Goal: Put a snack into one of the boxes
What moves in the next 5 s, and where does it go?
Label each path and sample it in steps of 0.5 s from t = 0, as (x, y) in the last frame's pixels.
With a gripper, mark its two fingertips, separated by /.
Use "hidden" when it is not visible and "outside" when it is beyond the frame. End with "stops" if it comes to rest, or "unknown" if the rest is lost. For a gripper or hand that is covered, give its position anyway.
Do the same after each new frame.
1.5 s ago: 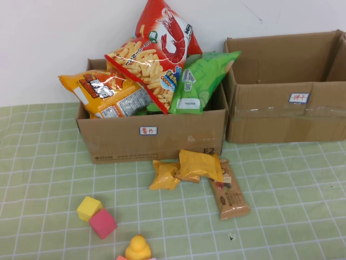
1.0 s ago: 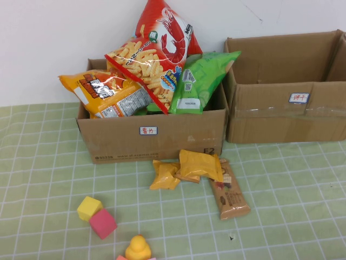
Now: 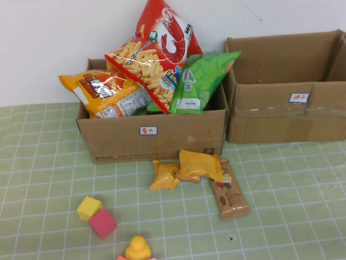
long brown snack bar: (229, 189) (229, 189) (229, 189) (229, 189) (229, 189) (229, 189) (229, 189) (229, 189) (226, 188) (249, 115) (279, 52)
larger yellow snack packet: (201, 165) (201, 165) (201, 165) (201, 165) (201, 165) (201, 165) (201, 165) (201, 165) (195, 167) (211, 185) (211, 185)
robot's left gripper: outside outside outside outside (4, 200)/(4, 200) (9, 196)/(9, 196) (11, 205)/(11, 205) (11, 206)/(11, 206) (13, 208)/(13, 208) stops
robot's right gripper: outside outside outside outside outside (252, 159)/(260, 154) (214, 193)/(241, 180) (212, 201)/(236, 190) (214, 199)/(231, 191) (242, 125)/(260, 119) (268, 19)/(291, 15)

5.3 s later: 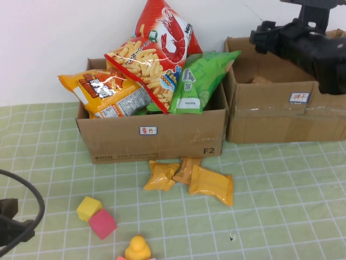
larger yellow snack packet: (211, 185) (211, 185) (211, 185) (211, 185) (210, 183) (216, 173) (227, 159) (299, 31) hidden hidden hidden
robot's left gripper: (14, 206)/(14, 206) (75, 169)/(75, 169) (183, 172)/(183, 172) (206, 169)/(226, 194) (212, 169)/(228, 196) (209, 181)/(218, 198) (228, 153)/(243, 168) (296, 2)/(317, 17) (280, 13)/(303, 37) outside outside
robot's right gripper: (258, 33)/(285, 36) outside (278, 96)/(278, 96) (310, 243)/(310, 243) outside outside outside outside outside (264, 254)/(264, 254) (328, 217)/(328, 217)

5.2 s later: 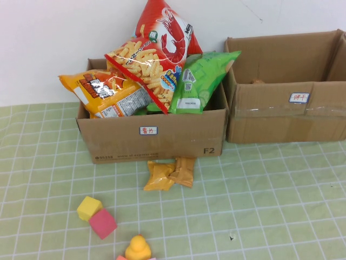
robot's left gripper: outside outside (33, 217)/(33, 217) (65, 251)/(65, 251) (30, 258)/(30, 258) outside outside stops

